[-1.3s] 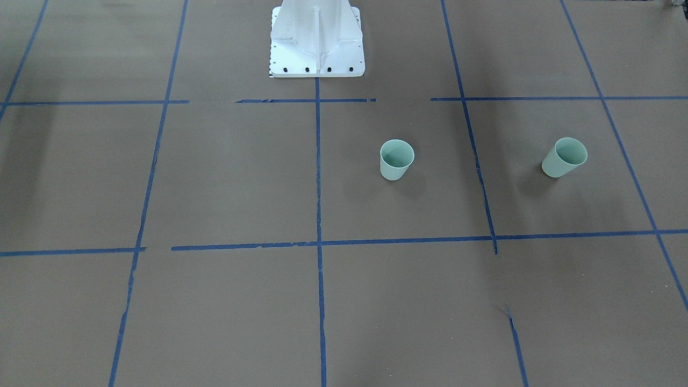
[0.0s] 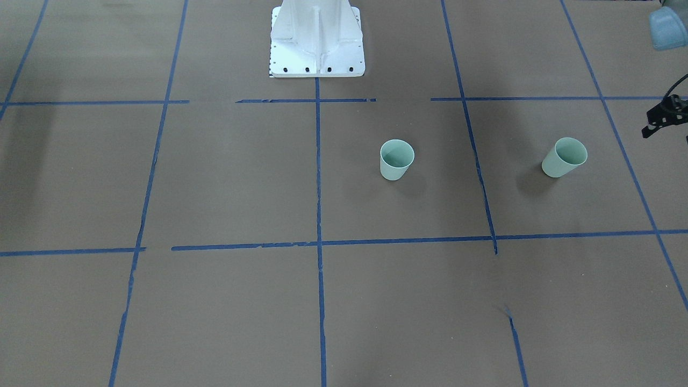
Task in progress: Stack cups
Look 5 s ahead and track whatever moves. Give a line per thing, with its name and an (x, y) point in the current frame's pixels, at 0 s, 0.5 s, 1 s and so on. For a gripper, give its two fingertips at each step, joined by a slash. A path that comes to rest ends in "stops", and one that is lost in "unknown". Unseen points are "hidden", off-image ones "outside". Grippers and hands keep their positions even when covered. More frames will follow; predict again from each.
mint green cup: (564, 157) (564, 157) (563, 156) (560, 155) (558, 154) (498, 147) (456, 144) (418, 141) (401, 145) (399, 154) (399, 155)
black gripper: (645, 135)/(685, 140) (596, 143)/(632, 146) (575, 147)/(603, 148) (574, 148)/(590, 148) (574, 148)/(578, 147) (514, 139)/(518, 138) (471, 135)/(475, 134) (431, 131)/(435, 130) (411, 130)/(425, 126) (407, 131)/(438, 121) (500, 128)/(540, 124)

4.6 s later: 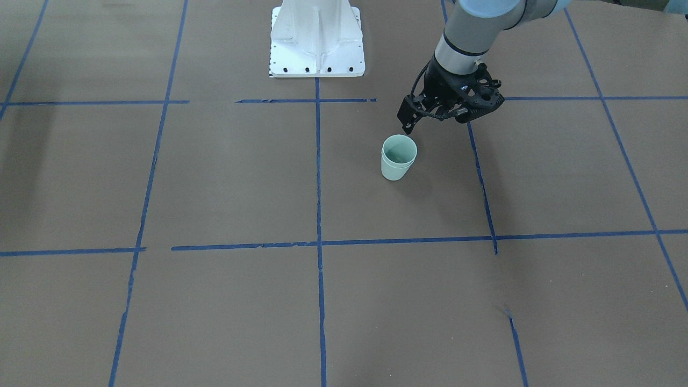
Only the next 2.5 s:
black gripper: (406, 131)/(440, 120) (515, 127)/(557, 125) (625, 124)/(674, 129) outside outside outside

